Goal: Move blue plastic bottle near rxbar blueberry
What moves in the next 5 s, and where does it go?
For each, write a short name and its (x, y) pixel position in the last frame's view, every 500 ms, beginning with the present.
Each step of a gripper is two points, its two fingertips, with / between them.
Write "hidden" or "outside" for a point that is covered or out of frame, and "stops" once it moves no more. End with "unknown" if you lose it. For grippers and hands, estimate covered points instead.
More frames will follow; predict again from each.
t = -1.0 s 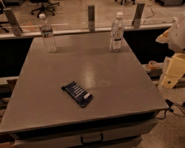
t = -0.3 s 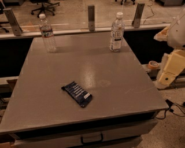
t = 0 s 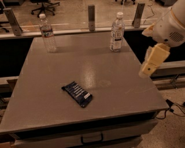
clear plastic tea bottle with white and blue label: (117, 33) (117, 33) (117, 33) (117, 33) (117, 33) (117, 33) (117, 33) (116, 33) (114, 32) (112, 30) (109, 32)
robot gripper: (142, 75)/(143, 33) (128, 62)/(135, 27) (128, 62)/(136, 27) (127, 57)/(140, 26) (122, 51)/(137, 25) (115, 48)/(132, 26) (111, 42)/(126, 27) (109, 37)/(118, 28) (108, 34)/(115, 28) (106, 33)/(114, 26) (103, 35)/(111, 27)

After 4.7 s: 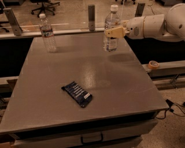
clear plastic tea bottle with white and blue label: (112, 30) (108, 33) (99, 40) (90, 49) (89, 56) (86, 61) (85, 64) (85, 65) stops
robot gripper: (106, 33)/(113, 25) (102, 36)/(109, 28) (92, 44)/(101, 34) (83, 54)/(92, 43) (84, 61)/(92, 49) (81, 66)/(88, 54) (84, 69)/(90, 52) (89, 70)/(94, 47) (95, 71)/(97, 41) (107, 46)/(113, 16) (121, 25)/(127, 0)

